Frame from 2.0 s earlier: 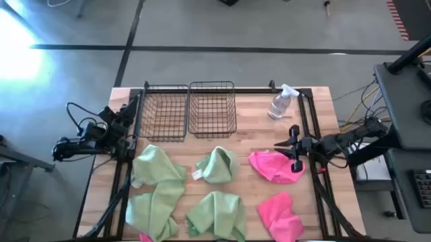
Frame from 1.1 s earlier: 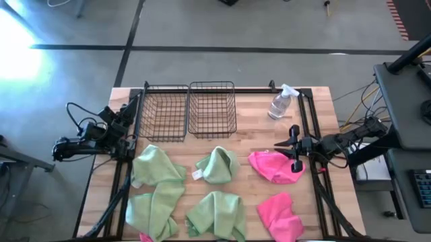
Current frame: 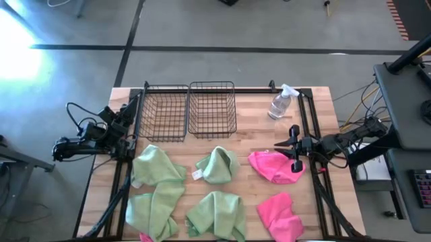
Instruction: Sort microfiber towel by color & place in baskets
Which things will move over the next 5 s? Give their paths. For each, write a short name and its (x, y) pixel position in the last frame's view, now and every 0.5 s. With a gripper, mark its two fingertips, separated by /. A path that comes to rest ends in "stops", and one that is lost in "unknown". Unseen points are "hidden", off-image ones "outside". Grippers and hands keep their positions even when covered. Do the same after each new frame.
robot's left gripper: (137, 99)/(136, 101) (137, 99)/(136, 101) (137, 99)/(136, 101) (137, 99)/(136, 101) (141, 102)/(140, 104) (159, 131)/(157, 136) (166, 139)/(164, 144) stops

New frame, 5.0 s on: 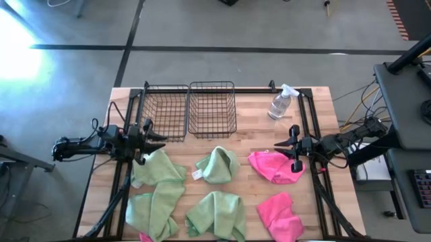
robot's left gripper: (166, 139)/(165, 144) (166, 139)/(164, 144) (168, 143)/(167, 148) (168, 138)/(167, 143) (166, 135)/(165, 140) (165, 131)/(164, 134) (158, 123)/(157, 126) (153, 118)/(152, 123) (147, 124)/(147, 129) (152, 140)/(152, 144) (153, 153)/(153, 156)
robot's right gripper: (274, 150)/(274, 147) (274, 150)/(274, 147) (274, 149)/(274, 147) (274, 149)/(274, 147) (274, 150)/(274, 147) (274, 149)/(274, 146) (278, 140)/(277, 138) (274, 134)/(274, 131) (281, 127)/(282, 125) (276, 133)/(278, 131) (275, 135)/(277, 133)

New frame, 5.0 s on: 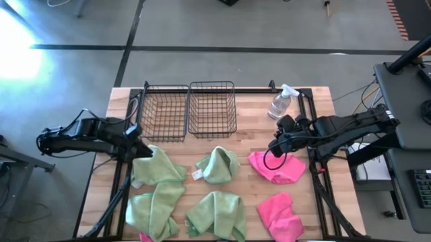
robot's left gripper: (153, 153)/(153, 156) (153, 155)/(154, 157) (157, 154)/(158, 157) (155, 157)/(156, 160) (150, 161)/(150, 164) (154, 165)/(154, 168) (148, 165)/(149, 169) (148, 167)/(150, 171) (154, 171)/(157, 175) (155, 176)/(158, 179) (155, 176)/(159, 180)

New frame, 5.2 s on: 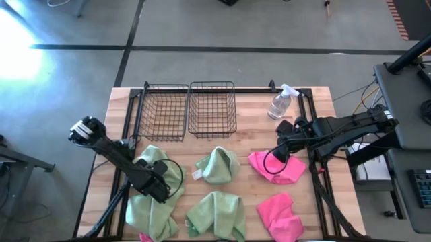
light green microfiber towel: (156, 167) (157, 166) (157, 166) (164, 162) (172, 159) (173, 149) (170, 135) (167, 121) (166, 118) (165, 121) (164, 125)
robot's left gripper: (155, 176)/(159, 179) (158, 174)/(161, 176) (160, 176)/(160, 176) (164, 172)/(164, 172) (170, 158)/(170, 158) (170, 133)/(170, 133) (150, 93)/(150, 93) (152, 101)/(152, 101) (148, 101)/(152, 104) (176, 124)/(179, 128) (198, 135)/(200, 140)

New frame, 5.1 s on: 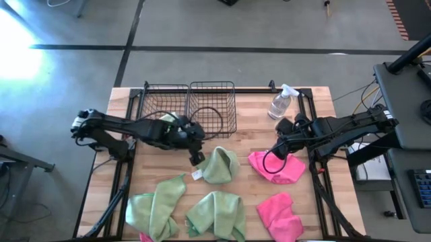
robot's left gripper: (202, 137)/(204, 142) (215, 141)/(217, 146) (215, 146)/(218, 151) (215, 149)/(217, 153) (216, 150)/(220, 156) (216, 152)/(222, 160) (215, 153)/(222, 161) (217, 151)/(225, 158) (218, 152)/(225, 159) (217, 162)/(224, 168) (225, 163)/(227, 166)

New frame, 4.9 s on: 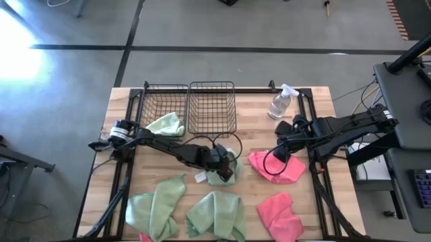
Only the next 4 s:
light green microfiber towel: (221, 167) (220, 165) (220, 163) (216, 129) (193, 113) (170, 97) (157, 102) (157, 107) (157, 107)
robot's left gripper: (223, 163)/(227, 167) (226, 165)/(226, 165) (223, 144)/(223, 144) (208, 111)/(208, 111) (187, 78)/(187, 78) (149, 56)/(149, 56) (143, 84)/(143, 84) (140, 88)/(143, 89) (137, 84)/(145, 87)

